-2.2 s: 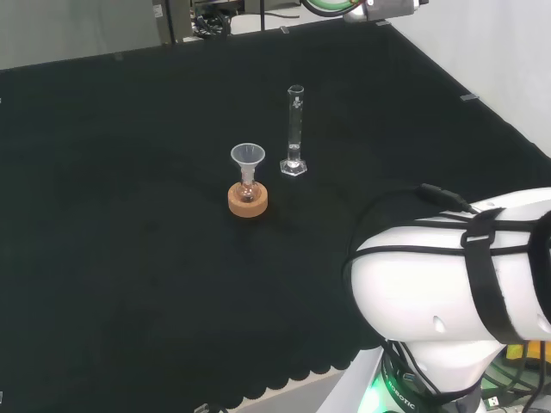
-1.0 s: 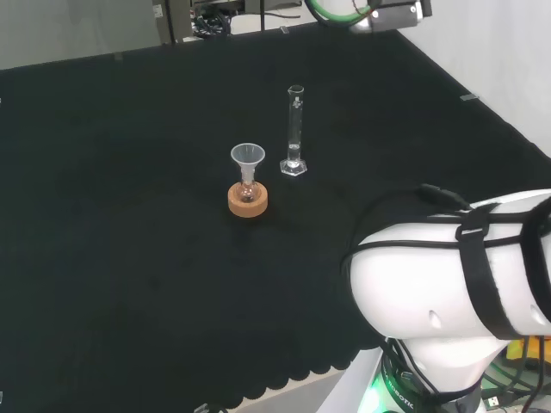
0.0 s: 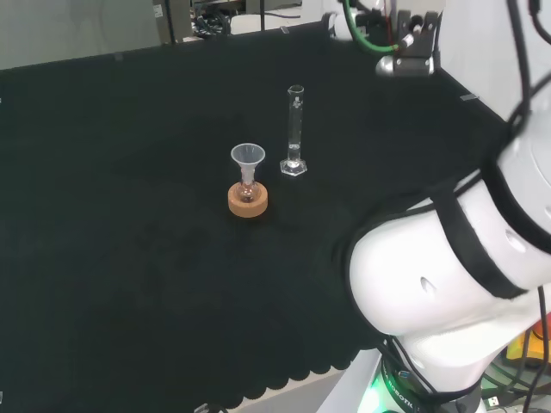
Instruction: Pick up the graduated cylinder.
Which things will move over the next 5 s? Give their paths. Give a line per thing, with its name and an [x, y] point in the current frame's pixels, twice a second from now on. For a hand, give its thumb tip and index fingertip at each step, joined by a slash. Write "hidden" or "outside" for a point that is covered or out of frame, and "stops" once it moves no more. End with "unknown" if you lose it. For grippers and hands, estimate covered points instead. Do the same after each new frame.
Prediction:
white and black robot hand: [325, 20]/[337, 0] [312, 65]/[325, 40] [312, 57]/[324, 25] [320, 66]/[331, 32] [325, 86]/[336, 52] [321, 120]/[326, 86] [317, 129]/[319, 93] [306, 139]/[307, 103] [301, 141]/[302, 105] [298, 139]/[300, 103] [292, 139]/[296, 103]

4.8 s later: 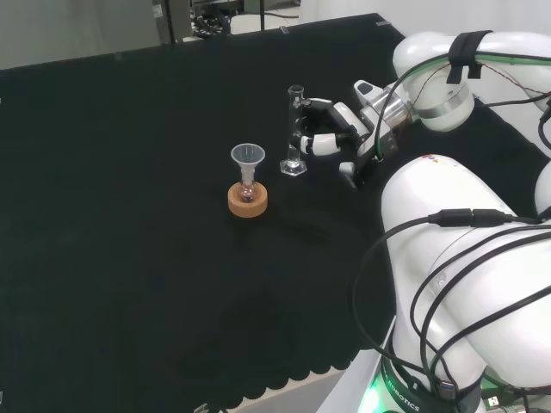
white and black robot hand: [293, 139]/[296, 103] [291, 138]/[295, 104] [290, 137]/[293, 104] [289, 136]/[292, 104] [289, 137]/[291, 105] [286, 137]/[288, 106] [286, 134]/[285, 109] [287, 132]/[282, 113] [285, 133]/[283, 111] stops

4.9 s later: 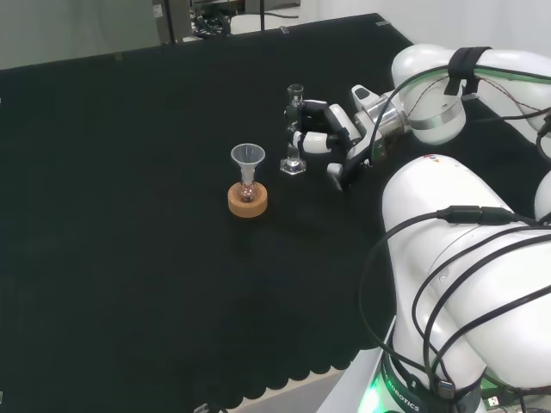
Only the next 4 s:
glass graduated cylinder: [294, 130] [294, 130] [294, 130] [294, 130] [297, 131] [295, 131] [295, 117] [304, 111] [315, 108]
white and black robot hand: [288, 132]/[287, 111] [289, 132]/[288, 110] [289, 131]/[288, 108] [288, 133]/[285, 109] [288, 129]/[286, 114] [284, 128]/[283, 114] [283, 114]/[282, 99] [290, 109]/[288, 94] [299, 107]/[296, 92]

